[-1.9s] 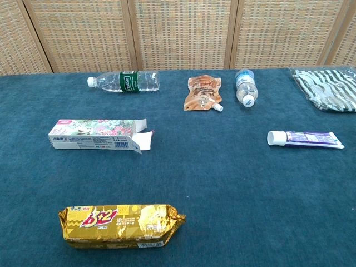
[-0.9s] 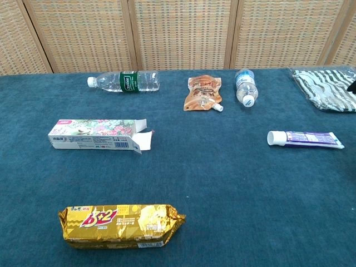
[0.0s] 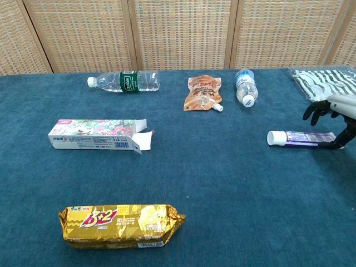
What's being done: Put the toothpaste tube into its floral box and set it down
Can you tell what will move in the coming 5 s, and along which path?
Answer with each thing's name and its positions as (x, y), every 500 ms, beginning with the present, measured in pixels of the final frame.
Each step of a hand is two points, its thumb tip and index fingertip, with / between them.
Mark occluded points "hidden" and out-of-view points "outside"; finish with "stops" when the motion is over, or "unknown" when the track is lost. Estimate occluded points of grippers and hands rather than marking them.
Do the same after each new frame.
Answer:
purple and white toothpaste tube: (305, 139) (306, 140) (305, 141) (305, 138) (310, 124) (317, 119) (319, 115) (322, 108) (323, 96) (325, 81) (323, 85)
floral toothpaste box: (97, 135) (97, 135) (97, 135) (97, 135) (97, 135) (97, 135) (93, 138) (104, 123) (147, 93) (197, 93) (214, 92)
left robot hand: outside outside outside outside (19, 127)/(58, 71) (71, 149)/(105, 103) (81, 151)/(105, 118) (97, 136)/(117, 108) (136, 106)/(161, 77) (183, 105)/(212, 76) (200, 104)/(229, 74)
right robot hand: (319, 145)/(304, 119) (318, 148)/(305, 129) (315, 150)/(307, 133) (314, 147)/(308, 130) (322, 135)/(314, 115) (330, 130)/(322, 110) (333, 125)/(325, 105) (338, 118)/(330, 97) (342, 106)/(334, 85) (344, 91)/(336, 70) (340, 95)/(332, 73)

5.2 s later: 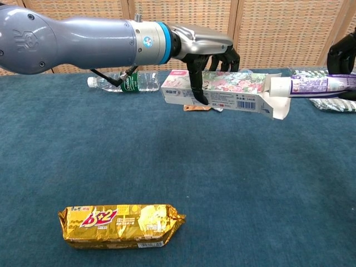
purple and white toothpaste tube: (322, 86) (316, 88) (306, 91) (289, 110) (304, 100) (299, 54) (275, 16) hidden hidden hidden hidden
floral toothpaste box: (221, 92) (231, 90) (238, 93) (251, 104) (264, 97) (266, 65) (245, 25) (240, 23) (236, 68) (181, 116) (170, 131)
left robot hand: (207, 104)/(235, 73) (215, 104)/(243, 72) (224, 108)/(248, 75) (244, 112)/(256, 84) (259, 105)/(262, 80) (260, 71)/(254, 53) (241, 27)/(232, 19) (233, 24)/(229, 12) (222, 79)/(224, 50) (173, 124)/(180, 101) (144, 117)/(158, 68)
right robot hand: (339, 96)/(330, 75) (332, 97)/(323, 76) (323, 98)/(312, 76) (319, 84)/(287, 45) outside outside outside outside outside outside outside

